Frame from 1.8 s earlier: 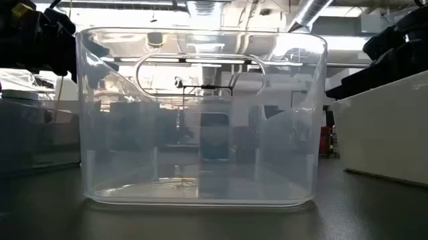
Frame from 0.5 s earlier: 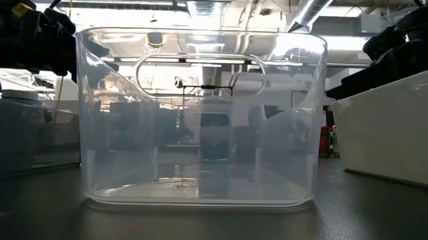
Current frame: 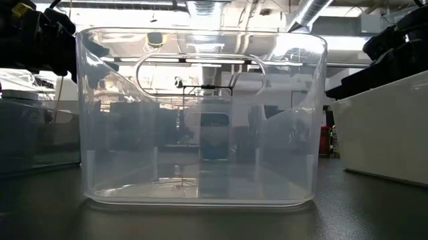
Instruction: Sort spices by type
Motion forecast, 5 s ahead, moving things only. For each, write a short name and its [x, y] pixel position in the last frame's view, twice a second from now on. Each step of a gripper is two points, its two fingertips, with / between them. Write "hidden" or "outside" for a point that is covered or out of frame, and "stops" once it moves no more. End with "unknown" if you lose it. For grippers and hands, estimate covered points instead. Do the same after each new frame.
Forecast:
robot's left gripper: [116, 75]/[107, 63] [116, 75]/[107, 63] [117, 75]/[114, 59] [116, 71]/[116, 59] [116, 72]/[116, 58] [117, 66]/[116, 48] [113, 43]/[118, 28] [99, 45]/[103, 34] [66, 46]/[59, 32] [31, 87]/[14, 77] [25, 112]/[5, 106]

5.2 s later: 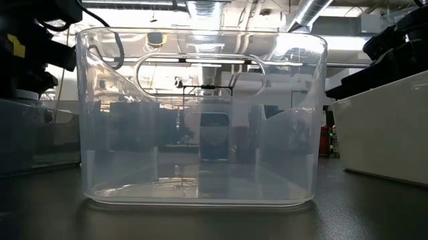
large spice jar with white lid: [21, 129] [31, 106] [39, 81] [41, 44] [40, 19] [27, 39] [15, 60] [8, 76] [7, 85] [6, 94] [5, 99]
robot's left gripper: [25, 117]/[4, 112] [23, 116]/[9, 114] [57, 61]/[49, 53] [81, 12]/outside [45, 3]/outside outside [3, 52]/outside [15, 68]/outside [9, 87]/outside [12, 87]/outside [6, 97]/outside

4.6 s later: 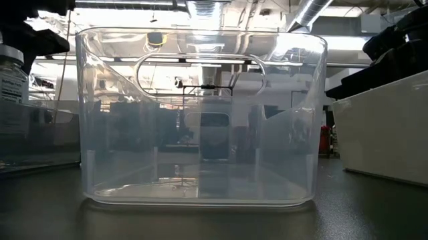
large spice jar with white lid: [6, 96] [5, 99] [4, 103] [3, 106] [3, 106] [3, 106] [2, 107] [1, 114] [1, 115] [3, 117] [3, 118]
robot's left gripper: [11, 89]/outside [9, 98]/outside [8, 99]/outside [8, 99]/outside [9, 99]/outside [10, 99]/outside [8, 99]/outside [8, 100]/outside [17, 74]/outside [18, 75]/outside [36, 74]/outside

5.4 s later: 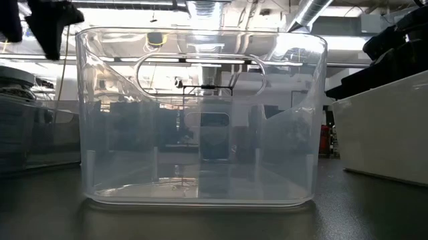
robot's left gripper: [54, 55]/[18, 37] [70, 24]/[41, 3] [98, 5]/outside [106, 24]/[106, 14] [113, 35]/[112, 30] [118, 31]/[121, 22] [113, 36]/[118, 27] [110, 42]/[111, 30] [108, 37]/[106, 26] stops
robot's right gripper: [342, 85]/[326, 98] [342, 85]/[326, 98] [342, 85]/[326, 98] [342, 85]/[326, 98] [342, 88]/[325, 96] [334, 68]/[321, 81] [318, 36]/[319, 53] [309, 52]/[321, 64] [326, 83]/[347, 84] [327, 101]/[346, 101] [328, 106]/[347, 105]

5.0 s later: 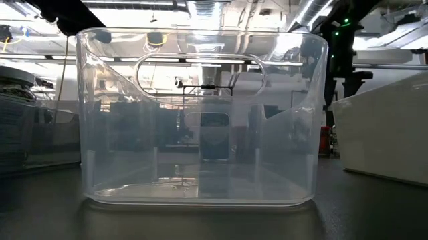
small dark spice bottle: [334, 141] [334, 141] [334, 141] [333, 133] [335, 76] [277, 45] [247, 33] [228, 23] [209, 14] stops
robot's left gripper: [108, 37]/[106, 27] [108, 37]/[106, 27] [108, 37]/[106, 27] [108, 37]/[106, 27] [109, 37]/[107, 26] [130, 9]/outside [163, 7]/outside [193, 22]/[191, 2] [216, 25]/[215, 3] [219, 22]/[218, 6] [219, 22]/[218, 5]
robot's right gripper: [328, 106]/[347, 105] [334, 120]/[352, 117] [338, 133]/[356, 129] [341, 128]/[354, 125] [337, 73]/[349, 75] [280, 28]/[286, 38] [227, 5]/[231, 21] [220, 3]/[223, 21] stops

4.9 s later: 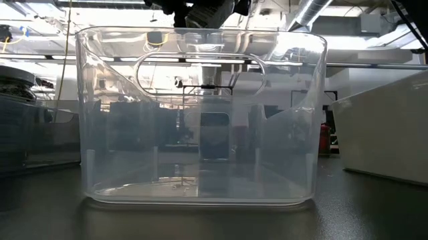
small dark spice bottle: [209, 13] [215, 10] [218, 6] [219, 2] [223, 0] [223, 0] hidden hidden hidden hidden hidden
robot's left gripper: [219, 22]/[218, 6] [219, 22]/[218, 6] [226, 9]/outside outside outside outside outside outside outside outside outside
robot's right gripper: [220, 2]/[223, 21] [221, 2]/[223, 24] outside/[259, 5] [293, 1]/[301, 18] [262, 16]/[268, 42] [244, 3]/[248, 24] outside/[241, 9] outside/[225, 3] outside/[233, 5] outside/[243, 13] outside/[237, 18]

